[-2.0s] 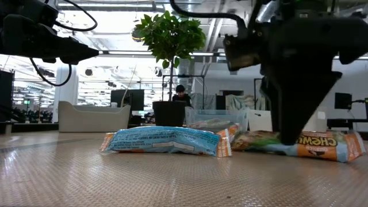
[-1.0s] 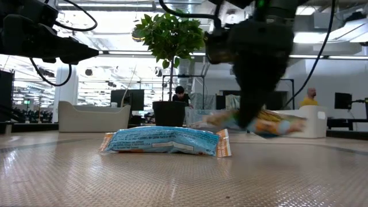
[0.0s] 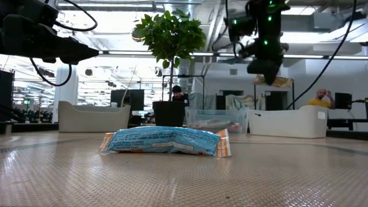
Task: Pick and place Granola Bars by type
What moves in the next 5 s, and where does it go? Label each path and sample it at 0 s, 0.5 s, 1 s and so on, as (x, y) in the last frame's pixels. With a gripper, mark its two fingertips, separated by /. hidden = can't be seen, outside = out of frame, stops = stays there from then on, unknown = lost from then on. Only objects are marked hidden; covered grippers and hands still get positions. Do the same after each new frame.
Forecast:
orange and green Chewy granola bar: (273, 82) (279, 109) hidden hidden hidden hidden hidden hidden hidden hidden hidden
blue granola bar: (166, 141) (166, 141) (166, 141) (166, 141) (166, 141) (166, 140) (165, 139) (163, 138) (179, 96) (235, 65) (269, 72)
robot's right gripper: (269, 83)/(270, 81) (277, 107)/(278, 105) (264, 105)/(270, 99) (232, 68)/(232, 75) (220, 86)/(214, 93) (187, 112)/(181, 116) (183, 148)/(179, 144) (180, 148)/(179, 146) (182, 102)/(183, 101) (240, 66)/(242, 64) (271, 69)/(273, 67)

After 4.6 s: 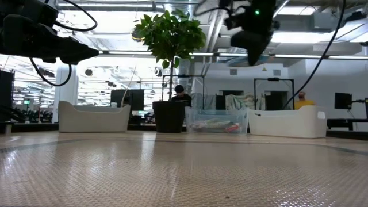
blue granola bar: (248, 61) (274, 75) (283, 101) hidden hidden hidden hidden hidden hidden hidden hidden
robot's right gripper: (250, 64)/(252, 62) (275, 75)/(276, 73) (285, 102)/(287, 100) (274, 97)/(283, 91) (260, 64)/(254, 71) (281, 55)/(267, 66) (298, 56)/(280, 66) (308, 63)/(288, 70) (303, 71)/(286, 75) (302, 68)/(287, 77) (302, 68)/(287, 78)

